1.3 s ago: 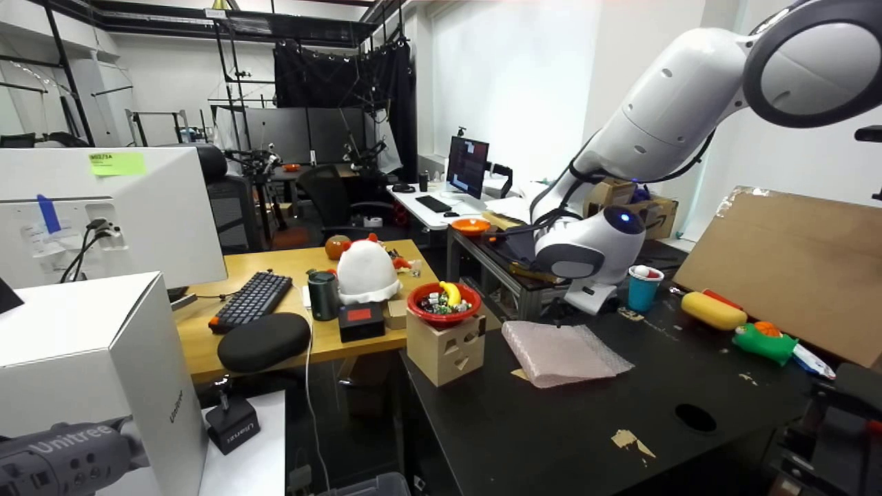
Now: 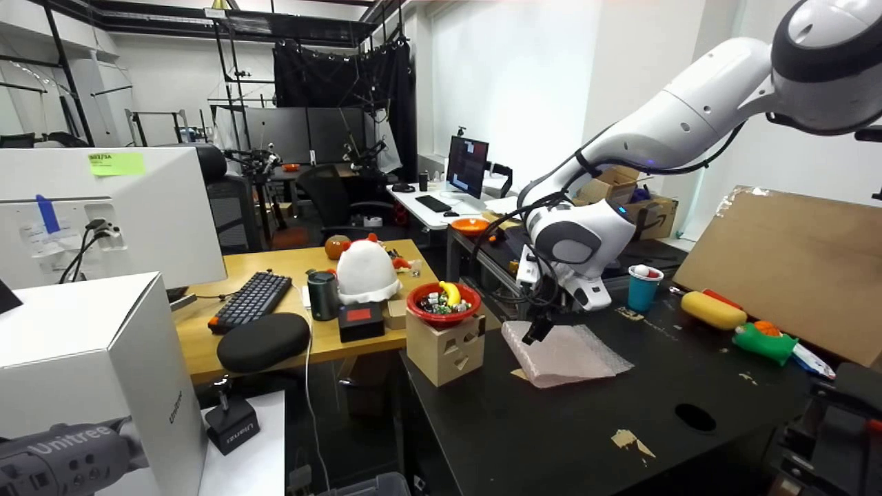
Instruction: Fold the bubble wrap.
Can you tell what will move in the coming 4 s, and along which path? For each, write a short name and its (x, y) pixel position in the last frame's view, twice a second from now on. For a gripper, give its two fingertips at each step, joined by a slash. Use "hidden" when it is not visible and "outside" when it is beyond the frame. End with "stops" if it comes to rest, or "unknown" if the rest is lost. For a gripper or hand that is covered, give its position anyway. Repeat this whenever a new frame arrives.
gripper: (528, 343)/(531, 317) (575, 402)/(566, 371) (587, 414)/(572, 381) (595, 425)/(576, 391) (603, 440)/(580, 405) (590, 417)/(567, 382) (587, 379)/(569, 345) (584, 355)/(586, 324) (584, 338)/(605, 318)

